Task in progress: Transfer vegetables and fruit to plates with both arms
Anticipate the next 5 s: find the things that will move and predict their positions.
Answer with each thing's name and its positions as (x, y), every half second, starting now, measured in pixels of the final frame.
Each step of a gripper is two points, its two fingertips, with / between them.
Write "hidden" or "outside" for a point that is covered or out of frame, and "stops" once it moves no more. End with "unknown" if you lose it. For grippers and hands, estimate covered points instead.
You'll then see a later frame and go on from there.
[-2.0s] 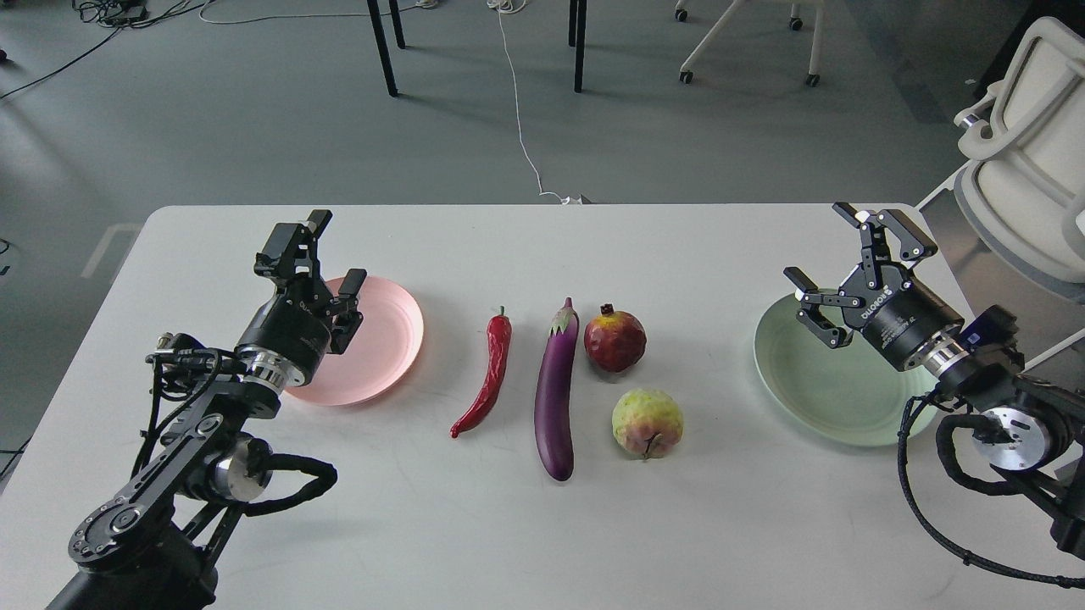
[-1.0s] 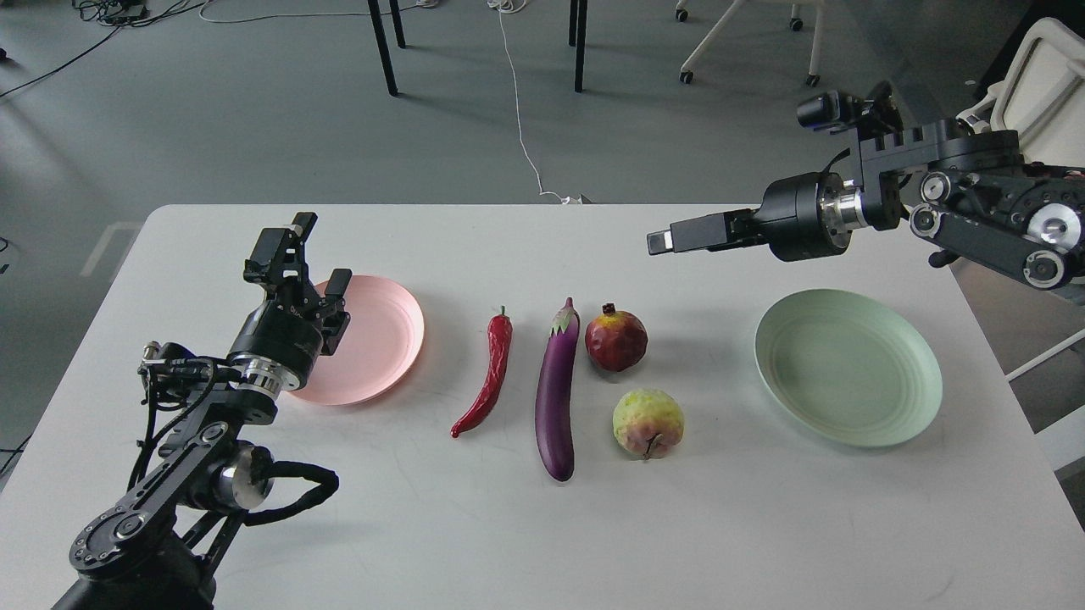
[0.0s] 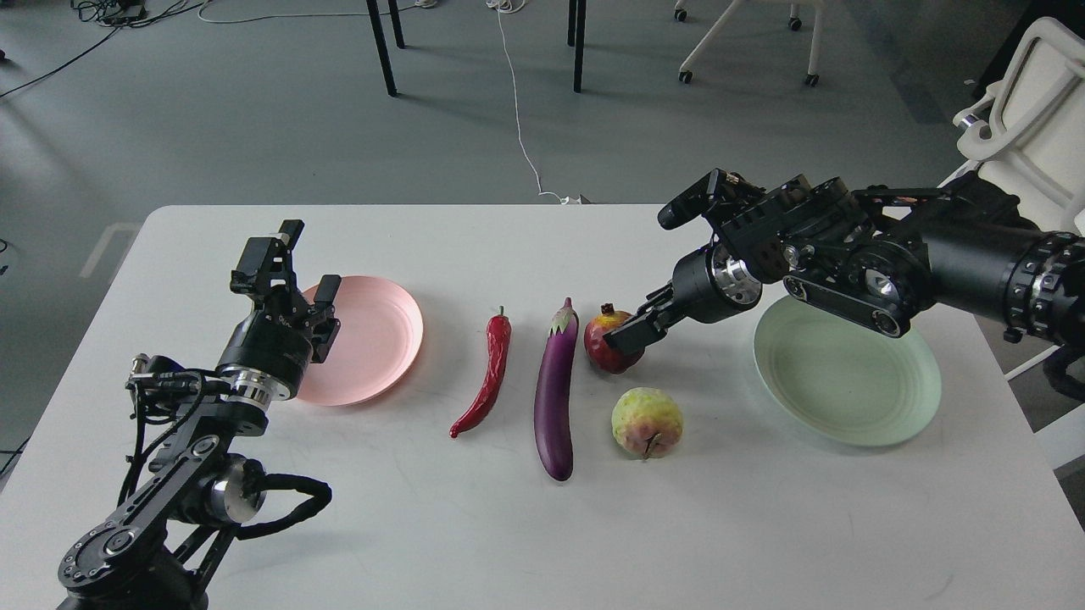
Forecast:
red pomegranate: (614, 341) (612, 339) (664, 315) (766, 302) (833, 310) (866, 317) (866, 317) (866, 317) hidden hidden (866, 317)
green-pink peach: (648, 424) (648, 424) (648, 424) (648, 424) (648, 424) (648, 424) (648, 424) (648, 424) (648, 424) (650, 415) (692, 340)
robot's right gripper: (608, 344)/(649, 309) (598, 350)/(625, 323) (661, 321)/(682, 303) (828, 299)/(854, 280) (847, 326)/(895, 294) (734, 313)/(774, 276) (644, 403)/(677, 363) (644, 425)/(677, 385) (628, 427)/(660, 384) (627, 431)/(641, 409) (686, 324)/(703, 303)

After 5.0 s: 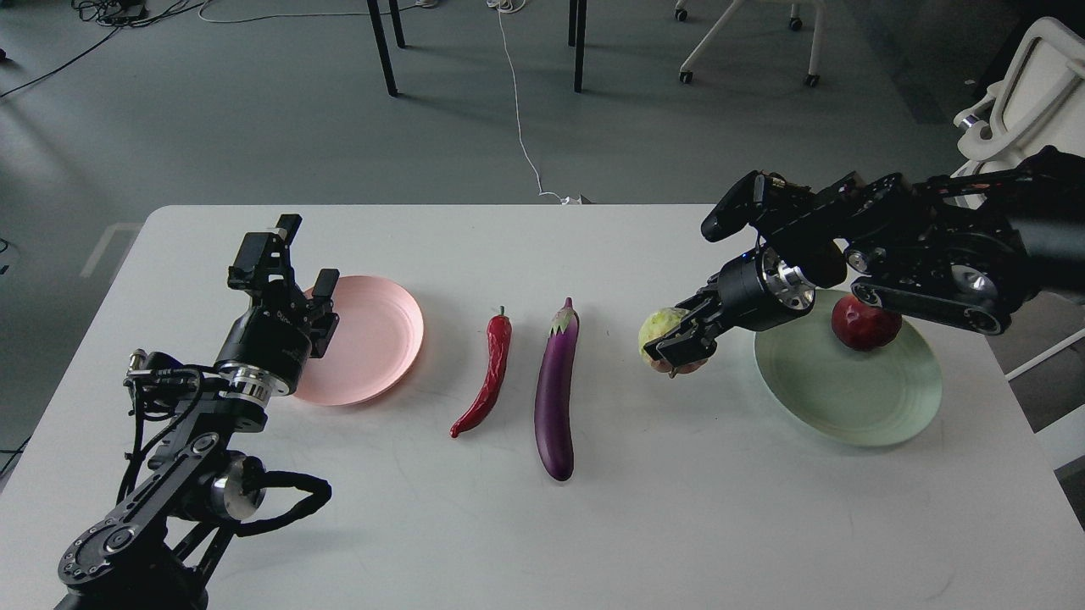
green-pink peach: (675, 341) (844, 332) (829, 351) (836, 371) (839, 376) (838, 369) stops
robot's left gripper: (299, 218)/(339, 268) (304, 216)/(343, 267) (298, 214)/(334, 266) (322, 154)/(351, 210) (507, 283)/(463, 268) (531, 334)/(485, 303) (583, 348)/(536, 315) (599, 363)/(552, 333) (606, 378)/(565, 349) (598, 381)/(557, 353) (579, 375)/(538, 348)
robot's right gripper: (668, 334)/(686, 313) (823, 342)/(854, 310) (812, 341)/(855, 304) (736, 177)/(745, 228) (877, 145)/(822, 205) (960, 159)/(898, 217) (961, 159)/(899, 217) (960, 172)/(899, 230) stops

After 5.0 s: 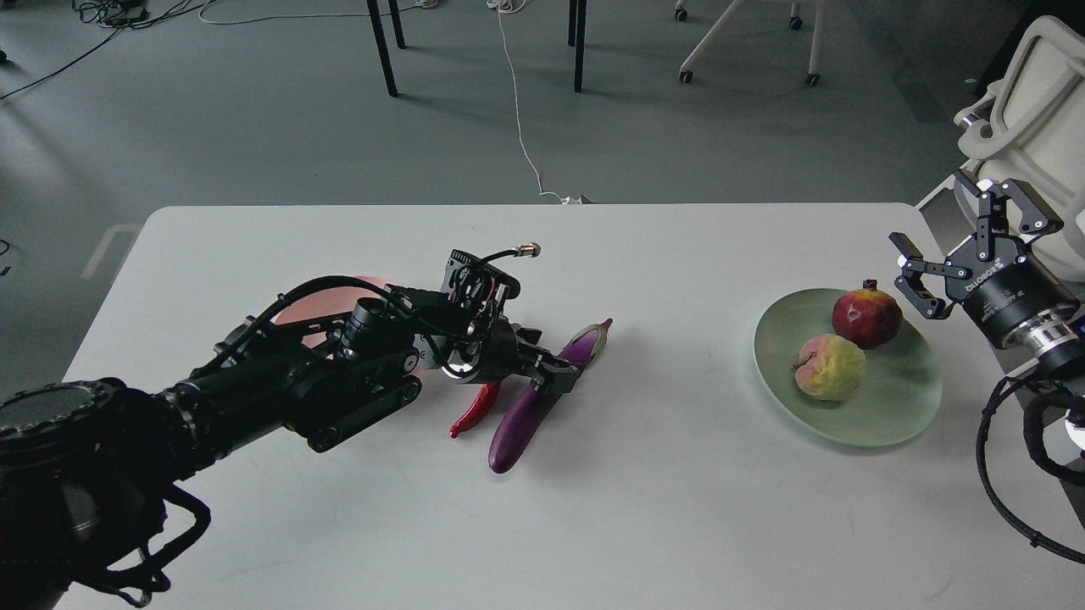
purple eggplant: (541, 396) (549, 403) (588, 311) (377, 328) (330, 332) stops
robot's left gripper: (578, 375)/(538, 349) (576, 368)/(570, 365) (625, 284)/(617, 282) (386, 305)/(378, 304) (350, 294)/(328, 292) (361, 290)/(322, 286) (503, 284)/(464, 270) (526, 365)/(480, 346) (514, 381)/(469, 357) (521, 381)/(494, 367) (513, 375)/(508, 372)

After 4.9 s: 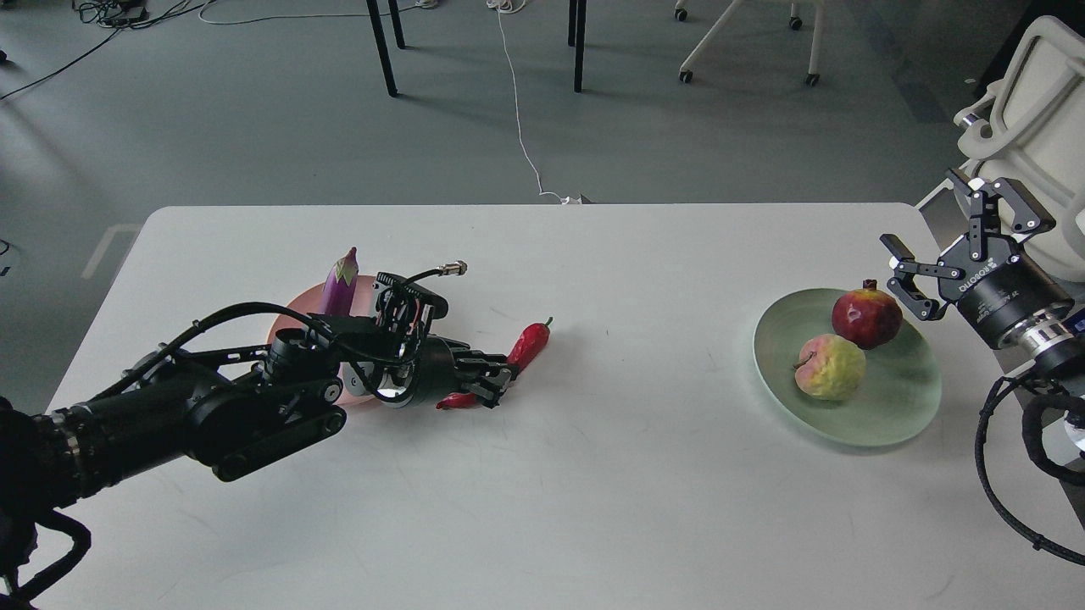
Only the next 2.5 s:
red chili pepper: (505, 368) (441, 313) (407, 308) (386, 325) (382, 333) (388, 336)
robot's left gripper: (510, 378)/(505, 375) (474, 301)/(467, 300) (405, 297)/(397, 299) (397, 321)/(387, 325) (411, 302)/(358, 329) (440, 107)/(423, 156)
robot's right gripper: (949, 172)/(888, 232) (949, 171)/(888, 231) (947, 172)/(886, 232) (950, 171)/(889, 231) (951, 171)/(889, 231) (939, 136)/(875, 201)

